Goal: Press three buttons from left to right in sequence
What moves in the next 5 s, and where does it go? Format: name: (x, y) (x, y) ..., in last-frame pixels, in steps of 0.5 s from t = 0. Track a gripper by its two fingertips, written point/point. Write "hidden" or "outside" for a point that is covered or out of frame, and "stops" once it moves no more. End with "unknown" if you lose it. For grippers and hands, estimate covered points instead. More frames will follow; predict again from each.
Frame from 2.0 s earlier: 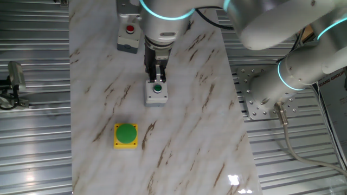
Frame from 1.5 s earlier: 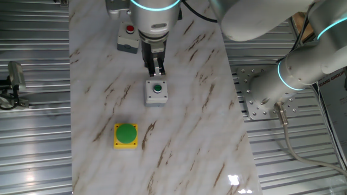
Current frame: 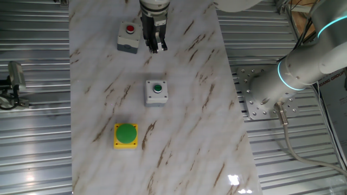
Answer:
gripper: (158, 62)/(148, 37) (157, 63)/(146, 38) (156, 63)/(145, 38) (156, 63)/(147, 38) (154, 64)/(150, 37) (152, 64)/(151, 37) (151, 65)/(150, 37) (153, 58)/(150, 31) (149, 44)/(143, 18) (148, 38)/(142, 14) (148, 33)/(140, 10)

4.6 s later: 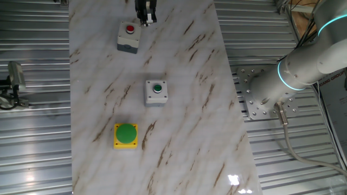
gripper: (148, 37)/(141, 13) (147, 34)/(140, 10) (148, 34)/(140, 10) (147, 33)/(140, 10) (146, 34)/(142, 10) (144, 34)/(142, 10) (143, 35)/(144, 9) (141, 35)/(145, 9) (142, 35)/(145, 9) (141, 35)/(144, 9) (142, 32)/(144, 7)

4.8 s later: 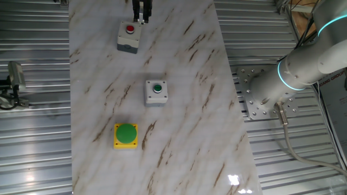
gripper: (143, 34)/(145, 8) (144, 28)/(145, 4) (147, 26)/(147, 3) (154, 28)/(155, 4) (152, 27)/(153, 4) (141, 24)/(141, 0) (135, 24)/(135, 1) (130, 27)/(130, 4) (126, 31)/(127, 7) (125, 32)/(126, 9) (126, 33)/(127, 10)

